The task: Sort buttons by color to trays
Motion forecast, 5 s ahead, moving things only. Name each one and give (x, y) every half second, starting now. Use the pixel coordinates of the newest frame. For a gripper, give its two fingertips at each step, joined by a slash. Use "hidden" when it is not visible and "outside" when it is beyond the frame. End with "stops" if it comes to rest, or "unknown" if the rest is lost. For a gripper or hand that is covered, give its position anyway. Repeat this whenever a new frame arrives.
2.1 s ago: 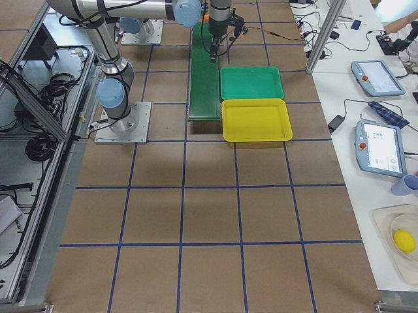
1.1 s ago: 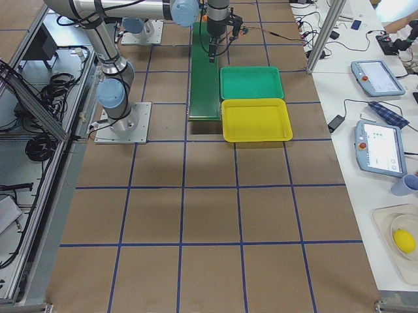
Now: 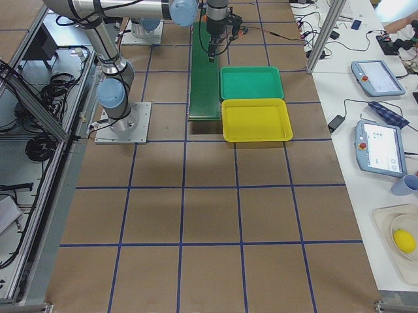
robot's left gripper: outside outside/(211, 4) (212, 4)/(211, 9) (212, 7)/(211, 12) (213, 7)/(212, 10) (211, 5)/(211, 8) (210, 6)/(210, 9) (204, 13)/(203, 17) (202, 14)/(202, 19) (208, 7)/(208, 13) (216, 4)/(218, 10)

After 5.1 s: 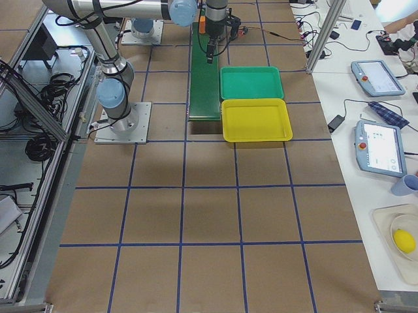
plain orange cylinder: (202, 25) (202, 27) (202, 29) (202, 31) (202, 32) (202, 34) (202, 36) (202, 38) (202, 39) (202, 41) (202, 44)
robot's left gripper: (217, 5)/(220, 12) (218, 13)/(223, 19) (216, 20)/(222, 26) (215, 23)/(220, 29) (213, 25)/(217, 30) (213, 26)/(216, 30) (218, 22)/(220, 25) (218, 13)/(218, 16) (211, 13)/(207, 14) (211, 22)/(203, 21) (209, 27)/(201, 27)

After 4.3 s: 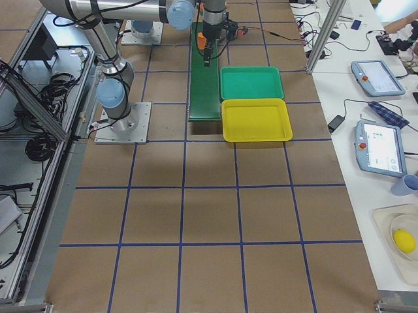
plain orange cylinder: (202, 40) (202, 43) (202, 45) (202, 47) (202, 49) (201, 52) hidden hidden hidden hidden hidden
robot's left gripper: (210, 16)/(203, 16) (210, 27)/(202, 26) (208, 28)/(198, 28) (212, 24)/(199, 26) (212, 15)/(200, 16) (209, 11)/(197, 11) (206, 11)/(194, 9) (209, 13)/(198, 12) (209, 14)/(201, 14) (210, 10)/(205, 10) (215, 9)/(209, 9)
robot's right gripper: (210, 54)/(207, 66) (210, 55)/(207, 66) (210, 54)/(207, 66) (210, 54)/(207, 66) (210, 55)/(206, 67) (208, 61)/(204, 73) (203, 68)/(200, 79) (202, 69)/(199, 81) (201, 70)/(198, 82) (202, 72)/(198, 85) (203, 75)/(200, 88)

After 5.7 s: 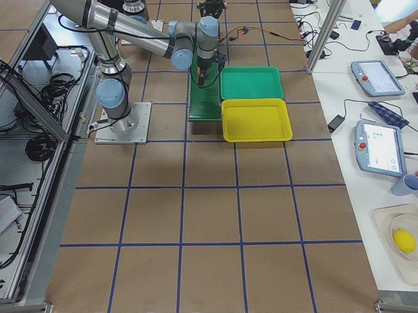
plain orange cylinder: (202, 68) (202, 70) (202, 72) (203, 74) (203, 76) (205, 76) (207, 76) (206, 78) (206, 80) (205, 83) (205, 85)
robot's left gripper: (211, 26)/(205, 26) (207, 29)/(200, 29) (213, 16)/(201, 17) (212, 2)/(202, 5) outside/(206, 1) outside/(216, 4) (220, 5)/(219, 9) (220, 7)/(219, 10) (221, 7)/(220, 9) (221, 8)/(219, 10) (219, 13)/(215, 15)
robot's right gripper: (204, 76)/(201, 88) (203, 76)/(201, 89) (203, 76)/(200, 89) (201, 77)/(198, 89) (198, 77)/(195, 89) (200, 76)/(197, 88) (200, 76)/(197, 88) (202, 75)/(199, 87) (210, 64)/(207, 76) (211, 62)/(208, 74) (215, 61)/(211, 74)

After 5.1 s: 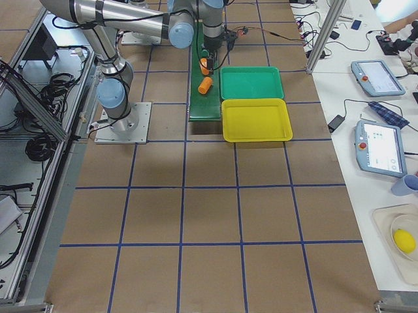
plain orange cylinder: (205, 85) (205, 88) (205, 91) (205, 94) (205, 97) (205, 99) (205, 102) (205, 105) (205, 109) (205, 112) (205, 115)
orange cylinder with white lettering: (204, 66) (204, 68) (204, 71) (204, 74) (204, 76) (204, 78) (204, 81) (204, 84) (205, 87) (205, 90) (205, 93)
green push button: (204, 52) (204, 54) (204, 56) (204, 58) (204, 60) (204, 62) (204, 64) (204, 67) (204, 69) (204, 72) (204, 75)
robot's left gripper: (218, 16)/(214, 17) (210, 25)/(205, 25) (208, 32)/(202, 32) (215, 27)/(203, 27) (220, 14)/(207, 15) (221, 7)/(209, 6) (222, 2)/(211, 1) (224, 5)/(213, 3) (222, 7)/(212, 5) (220, 9)/(210, 7) (218, 9)/(209, 7)
robot's right gripper: (215, 62)/(211, 74) (214, 61)/(204, 72) (212, 60)/(199, 69) (213, 60)/(198, 68) (213, 60)/(196, 66) (210, 59)/(193, 65) (209, 60)/(191, 63) (207, 64)/(190, 67) (205, 69)/(188, 70) (208, 68)/(191, 71) (209, 70)/(192, 73)

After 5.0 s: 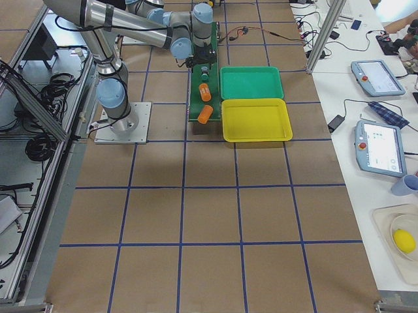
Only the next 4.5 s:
plain orange cylinder: (205, 114) (202, 125) (199, 136) (197, 145) stops
orange cylinder with white lettering: (205, 93) (205, 95) (205, 98) (205, 101) (205, 104) (205, 106) (205, 109) (205, 112) (210, 125) (216, 139)
green push button: (204, 74) (204, 77) (203, 79) (206, 79) (216, 73) (226, 67) (234, 70) (242, 77) (243, 82) (242, 87)
robot's left gripper: (218, 9)/(209, 7) (216, 8)/(211, 7) (219, 6)/(215, 5) (223, 9)/(218, 8) (220, 13)/(215, 13) (211, 23)/(206, 22) (205, 33)/(200, 33) (208, 34)/(199, 34) (214, 20)/(202, 21) (212, 4)/(201, 7)
robot's right gripper: (209, 70)/(192, 73) (209, 74)/(193, 76) (209, 76)/(193, 78) (206, 81)/(193, 81) (207, 78)/(200, 79) (223, 66)/(216, 67) (237, 71)/(231, 73) (244, 77)/(237, 79) (250, 73)/(235, 78) (235, 67)/(219, 70)

